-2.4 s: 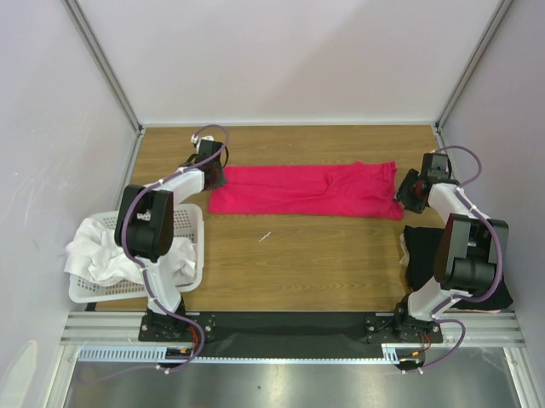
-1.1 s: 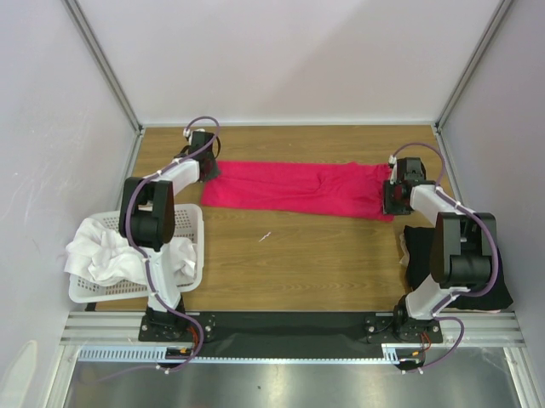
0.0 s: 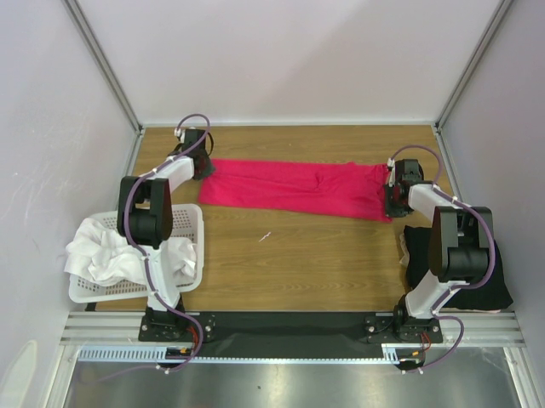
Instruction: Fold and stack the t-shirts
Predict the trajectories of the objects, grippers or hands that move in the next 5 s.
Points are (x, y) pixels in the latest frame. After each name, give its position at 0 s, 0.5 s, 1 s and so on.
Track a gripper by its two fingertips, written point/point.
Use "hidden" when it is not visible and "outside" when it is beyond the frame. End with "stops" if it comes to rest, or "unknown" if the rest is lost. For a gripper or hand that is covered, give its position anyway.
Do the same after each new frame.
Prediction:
red t-shirt: (297, 189) (297, 189) (297, 189) (299, 186) (300, 184) (301, 190) (302, 208) (302, 221) stops
robot's left gripper: (207, 174)/(207, 174) (206, 174)/(208, 173) (203, 160)/(221, 156) (241, 153)/(261, 156) (238, 180)/(258, 179) (244, 200)/(264, 199) (282, 249)/(302, 254) (304, 267)/(321, 275) (288, 249)/(307, 256) (276, 255)/(289, 255) (294, 230)/(304, 230)
robot's right gripper: (390, 216)/(390, 216) (386, 216)/(387, 216) (372, 170)/(387, 175) (354, 180)/(372, 195) (349, 181)/(366, 197) (351, 155)/(367, 169) (333, 144)/(350, 154) (297, 144)/(315, 151) (291, 140)/(310, 146) (294, 171)/(313, 174) (305, 166)/(324, 170)

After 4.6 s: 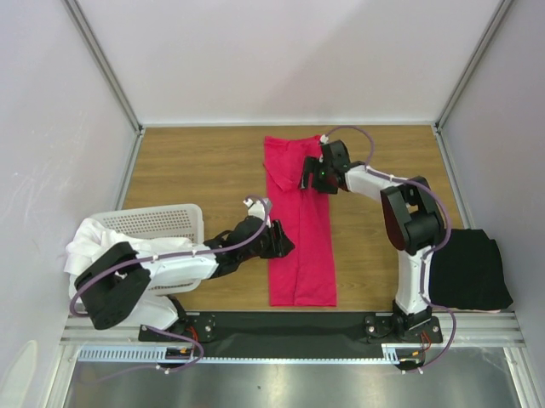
robot's left gripper: (282, 245)/(294, 245) (293, 225)/(302, 225) (296, 211)/(305, 210) (298, 209)/(306, 209) (300, 209)/(300, 209) (296, 210)/(296, 210) (293, 211)/(298, 211) (296, 217)/(301, 217) (297, 220)/(302, 220) stops
robot's right gripper: (300, 187)/(318, 190) (307, 166)/(326, 170) (324, 172)/(343, 177) (329, 177)/(348, 182) (331, 178)/(350, 183) (331, 179)/(349, 184) (317, 185)/(334, 190) (312, 185)/(323, 188) (318, 189)/(318, 189) (319, 193)/(319, 193) (321, 195)/(321, 195)

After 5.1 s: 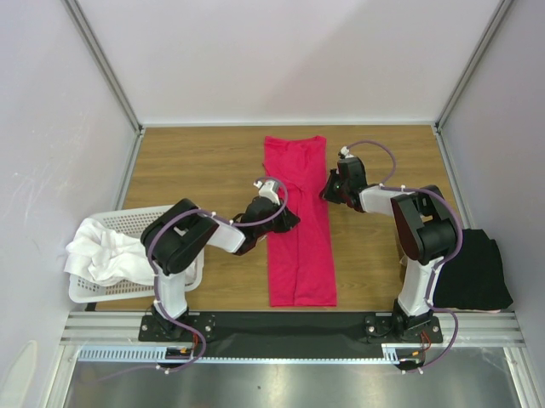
robot's left gripper: (299, 219)/(299, 219) (296, 219)/(296, 219) (293, 219)/(297, 218) (297, 235)/(304, 236) (296, 248)/(303, 248) (298, 250)/(301, 250) (299, 249)/(299, 249) (295, 251)/(295, 251) (292, 251)/(297, 251) (285, 254)/(301, 259) (258, 270)/(273, 273)
robot's right gripper: (321, 195)/(321, 195) (322, 195)/(322, 195) (322, 195)/(322, 195) (322, 195)/(322, 195) (321, 195)/(321, 195) (321, 195)/(321, 195) (321, 195)/(321, 195) (321, 195)/(321, 195) (321, 195)/(321, 195) (321, 181)/(326, 182) (332, 241)/(348, 244)

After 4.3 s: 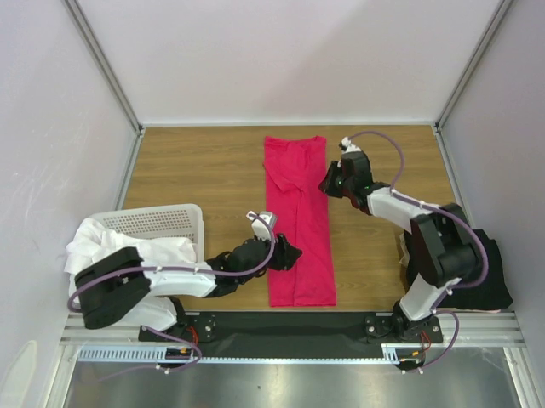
red t-shirt: (300, 222) (300, 222) (300, 222) (300, 222) (300, 222) (300, 222) (299, 222) (296, 217) (295, 207) (295, 200) (295, 193)
robot's left gripper: (289, 248)/(301, 251) (263, 268)/(279, 272) (256, 285)/(269, 286) (263, 291)/(274, 291) (266, 294)/(277, 294) (268, 296)/(278, 295) (270, 297)/(270, 297) (263, 286)/(263, 286) (253, 253)/(253, 253) (258, 224)/(258, 224) (265, 202)/(265, 202)
robot's right gripper: (320, 186)/(322, 187) (326, 215)/(341, 217) (332, 270)/(345, 275) (324, 291)/(335, 295) (327, 297)/(335, 300) (329, 298)/(334, 300) (333, 300)/(333, 300) (329, 290)/(329, 290) (327, 254)/(327, 254) (326, 227)/(326, 227) (327, 202)/(327, 202)

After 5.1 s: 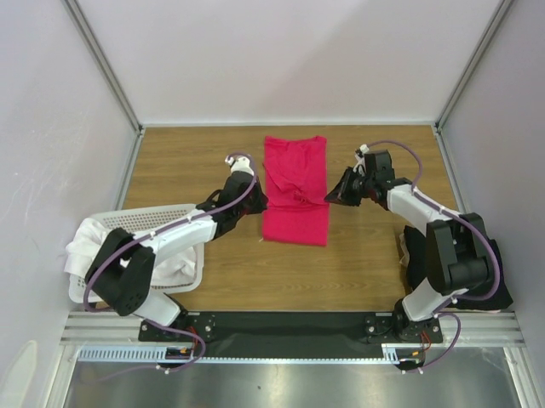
robot's left gripper: (266, 199)/(266, 199) (264, 200)/(264, 200) (267, 196)/(267, 196) (268, 194)/(268, 194) (256, 181)/(272, 179) (275, 211)/(291, 213) (272, 230)/(286, 231) (271, 230)/(284, 231) (269, 230)/(283, 231) (272, 178)/(287, 180) (284, 198)/(297, 199)
robot's right gripper: (326, 199)/(326, 199) (325, 198)/(325, 198) (326, 192)/(326, 192) (325, 191)/(325, 191) (321, 170)/(330, 174) (298, 195)/(312, 199) (282, 201)/(294, 207) (278, 183)/(291, 189) (279, 153)/(292, 156) (314, 164)/(330, 168) (312, 191)/(325, 197)

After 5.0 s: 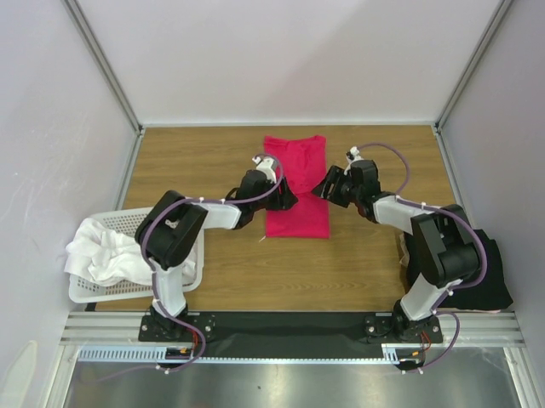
red t-shirt: (296, 187) (296, 187) (296, 187) (296, 187) (296, 187) (296, 187) (296, 187) (296, 187) (298, 193) (300, 204) (294, 234)
robot's left gripper: (284, 198)/(297, 199) (283, 187)/(295, 185) (278, 184)/(290, 181) (274, 172)/(288, 173) (271, 185)/(284, 188) (261, 188)/(278, 190) (256, 226)/(273, 224) (265, 234)/(278, 230) (270, 232)/(270, 232) (268, 249)/(268, 249) (262, 295)/(262, 295)
robot's right gripper: (312, 192)/(325, 197) (310, 196)/(321, 201) (310, 163)/(322, 165) (310, 177)/(321, 174) (312, 180)/(319, 178) (321, 173)/(334, 173) (322, 221)/(338, 228) (319, 223)/(331, 229) (324, 233)/(325, 234) (331, 256)/(331, 256) (332, 288)/(332, 288)

